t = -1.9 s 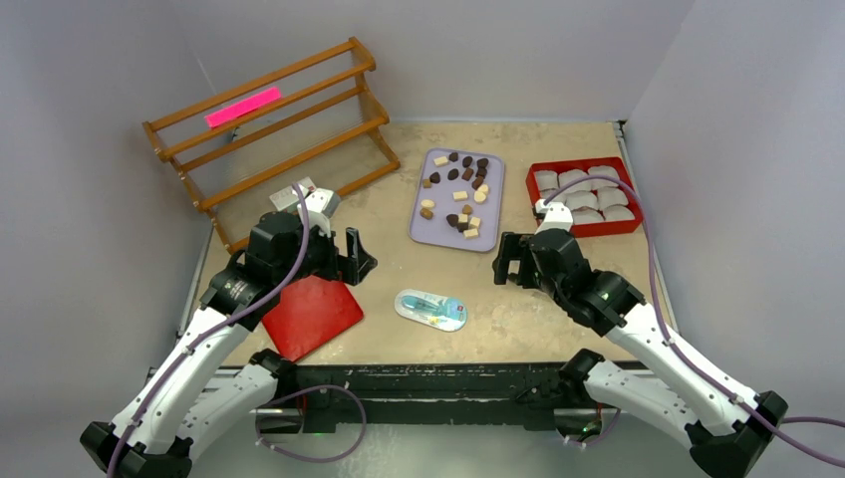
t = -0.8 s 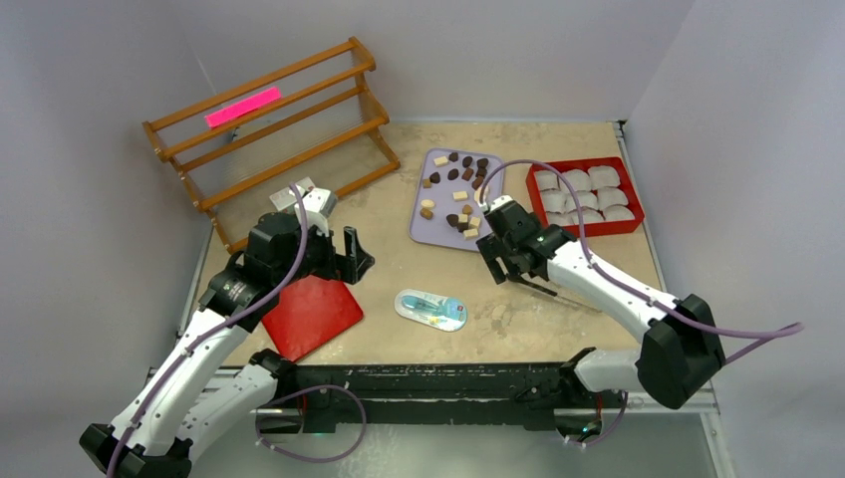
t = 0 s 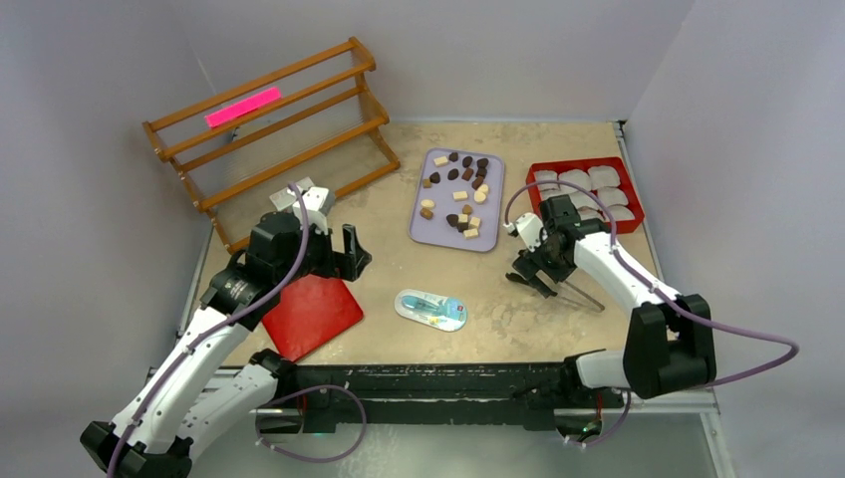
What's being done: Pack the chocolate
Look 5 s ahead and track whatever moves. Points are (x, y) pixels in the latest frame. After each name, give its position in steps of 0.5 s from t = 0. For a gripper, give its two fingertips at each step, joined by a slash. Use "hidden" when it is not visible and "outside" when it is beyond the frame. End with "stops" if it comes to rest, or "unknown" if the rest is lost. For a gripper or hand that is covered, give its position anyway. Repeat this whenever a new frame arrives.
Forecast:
black-tipped metal tongs: (556, 287) (556, 287) (547, 285) (531, 284) (515, 282) (502, 281) (502, 281) (502, 280) (502, 280) (503, 278) (479, 262)
robot's right gripper: (543, 291)/(567, 264) (539, 297)/(558, 271) (526, 294)/(536, 274) (484, 289)/(492, 266) (494, 293)/(503, 264) (509, 295)/(519, 268) (506, 295)/(515, 271) (505, 292)/(514, 269) (506, 292)/(514, 275) (508, 287)/(513, 277) (488, 270)/(493, 259)

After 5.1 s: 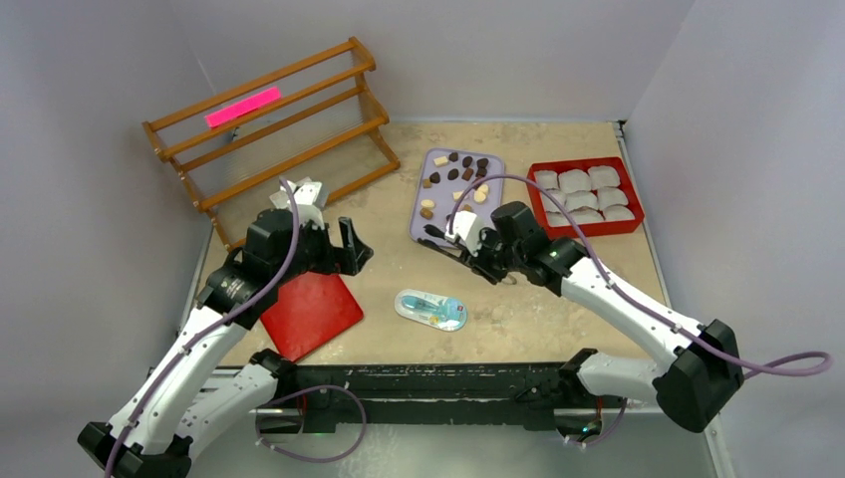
black-tipped metal tongs: (471, 257) (435, 258) (424, 256) (441, 249) (458, 242) (455, 231) (448, 230) (443, 227) (445, 226) (444, 227) (451, 220)
robot's left gripper: (335, 245)/(371, 250) (363, 230)/(394, 232) (356, 240)/(385, 240) (346, 238)/(379, 241) (323, 240)/(362, 249) (317, 238)/(357, 245) stops
robot's right gripper: (472, 269)/(477, 258) (421, 280)/(426, 268) (420, 265)/(426, 252) (431, 263)/(437, 254) (452, 253)/(462, 246) (452, 237)/(463, 232) (446, 241)/(457, 235) (443, 233)/(455, 226) (444, 234)/(455, 227) (445, 236)/(450, 233) (451, 224)/(456, 221)

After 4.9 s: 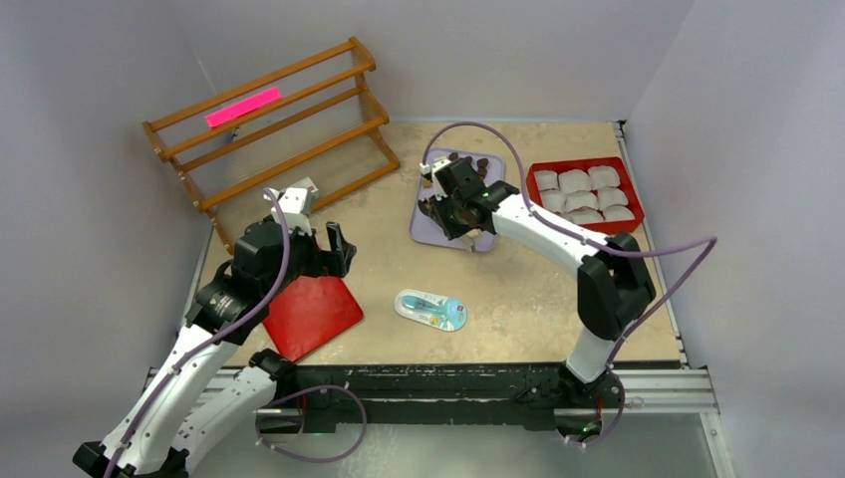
black-tipped metal tongs: (446, 223) (485, 201) (556, 189) (556, 188) (553, 188) (551, 188) (550, 187) (549, 186) (515, 211) (483, 235) (480, 237)
caramel brown chocolate: (426, 206) (456, 177) hidden hidden hidden hidden hidden hidden hidden (540, 182) (540, 182)
robot's right gripper: (447, 231)/(453, 228) (481, 210)/(488, 207) (553, 199)/(560, 199) (554, 195)/(560, 195) (551, 193)/(558, 194) (549, 195)/(559, 195) (551, 195)/(562, 195) (552, 185)/(562, 186) (509, 222)/(519, 220) (483, 239)/(494, 236) (477, 243)/(489, 239)

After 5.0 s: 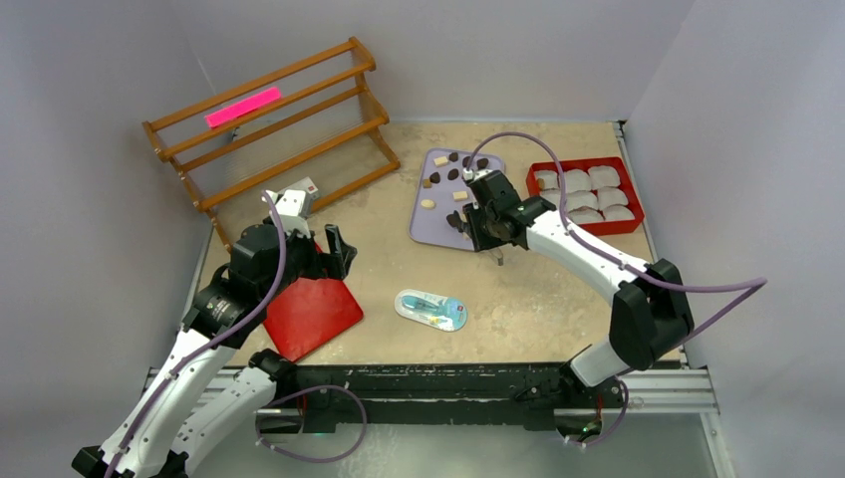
black-tipped metal tongs: (479, 238) (478, 238) (479, 236) (483, 231) (509, 205) (569, 185) (574, 189) (574, 193) (575, 190) (555, 193) (505, 209)
robot's right gripper: (476, 243)/(488, 240) (474, 243)/(486, 240) (476, 243)/(485, 240) (481, 239)/(489, 236) (510, 207)/(518, 206) (566, 190)/(575, 190) (572, 194)/(580, 195) (571, 196)/(582, 198) (571, 194)/(583, 196) (559, 190)/(571, 192) (503, 214)/(514, 212)

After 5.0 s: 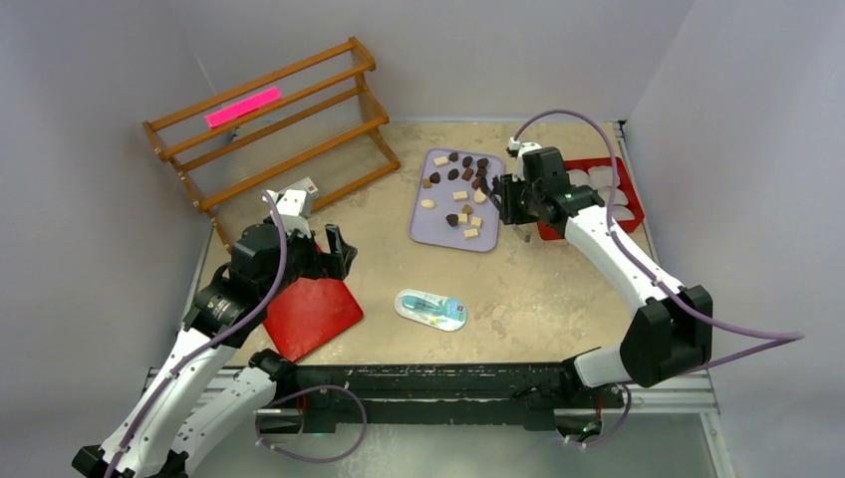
black-tipped metal tongs: (507, 207) (474, 232) (467, 235) (465, 232) (462, 232) (464, 231) (482, 215) (561, 182) (593, 183) (598, 188) (602, 186)
dark heart-shaped chocolate: (452, 219) (452, 219) (452, 219) (452, 219) (450, 218) (449, 216) (453, 202) hidden hidden hidden hidden
robot's right gripper: (503, 214)/(514, 212) (473, 238)/(484, 234) (466, 242)/(478, 238) (465, 240)/(477, 236) (462, 241)/(473, 237) (464, 237)/(472, 235) (479, 216)/(487, 214) (556, 189)/(564, 190) (591, 193)/(599, 196) (595, 193)/(603, 196) (595, 194)/(607, 199)

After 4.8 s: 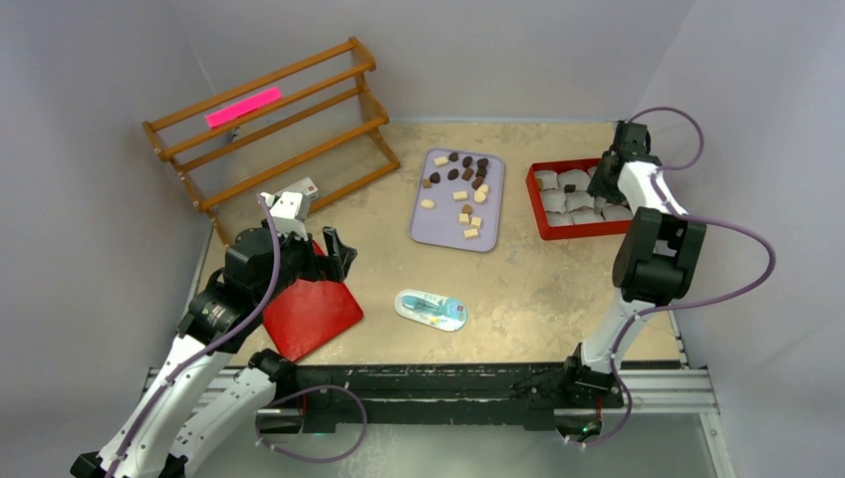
black-tipped metal tongs: (601, 189) (605, 180) (580, 182) (526, 206) (495, 230) (487, 243) (484, 248) (483, 251) (483, 251) (484, 245) (509, 218)
white rectangular chocolate: (471, 234) (471, 234) (471, 234) (471, 234) (471, 234) (471, 234) (471, 234) (471, 234) (469, 232) (469, 223) (499, 192)
robot's right gripper: (596, 195)/(607, 199) (599, 188)/(611, 193) (587, 189)/(599, 193) (516, 200)/(529, 200) (488, 242)/(501, 239) (486, 251)/(501, 246) (481, 257)/(495, 251) (482, 260)/(496, 254) (484, 259)/(494, 255) (486, 252)/(495, 249) (494, 226)/(503, 224)

